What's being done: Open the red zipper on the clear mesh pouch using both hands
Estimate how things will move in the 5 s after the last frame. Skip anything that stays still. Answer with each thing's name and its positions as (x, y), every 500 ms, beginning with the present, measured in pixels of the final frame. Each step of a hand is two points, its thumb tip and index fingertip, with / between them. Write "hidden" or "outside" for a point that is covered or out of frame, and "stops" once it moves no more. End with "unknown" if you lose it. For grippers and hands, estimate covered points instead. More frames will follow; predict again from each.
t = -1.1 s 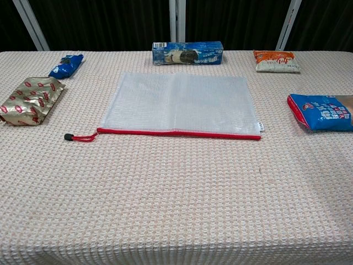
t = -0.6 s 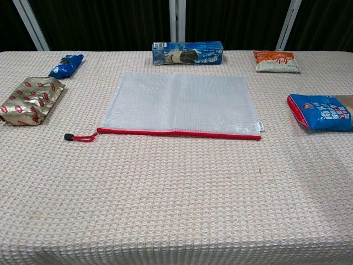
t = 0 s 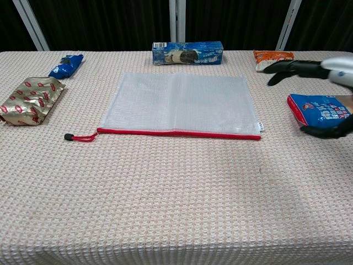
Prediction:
clear mesh pouch with red zipper: (180, 105) (180, 105) (180, 105) (178, 113) stops
right robot hand: (301, 129)/(264, 71) (174, 127)/(141, 102) (135, 138)/(106, 116) (139, 158)/(103, 135) (124, 149)/(89, 125) (92, 158)/(62, 135) (86, 166)/(59, 148) (90, 167)/(70, 157) (84, 171)/(73, 165) (80, 170)/(76, 167) (79, 149)/(76, 148)

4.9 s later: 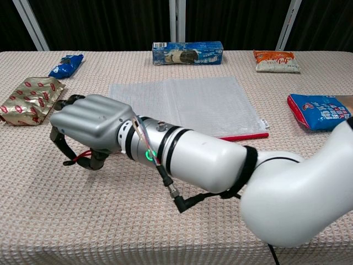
clear mesh pouch with red zipper: (179, 114) (178, 109) (177, 105) (179, 103) (179, 102) (178, 100) (169, 98) (157, 93) (141, 92) (130, 84) (129, 87)
left robot hand: outside (1, 110)/(20, 69) (82, 108)/(88, 75) (105, 109)/(113, 76) (112, 103)/(121, 77) (115, 98)/(125, 75) (105, 86)/(120, 71) (95, 68)/(112, 58) (76, 58)/(92, 52) (59, 65)/(73, 58) (56, 76)/(69, 66)
right robot hand: (78, 161)/(74, 159) (85, 104)/(81, 103) (72, 79)/(68, 78) (76, 65)/(71, 60) (82, 59)/(77, 55) (96, 62)/(92, 59) (116, 73)/(112, 68) (133, 79)/(129, 74) (175, 86)/(171, 81) (227, 98)/(222, 93) (258, 111)/(253, 107)

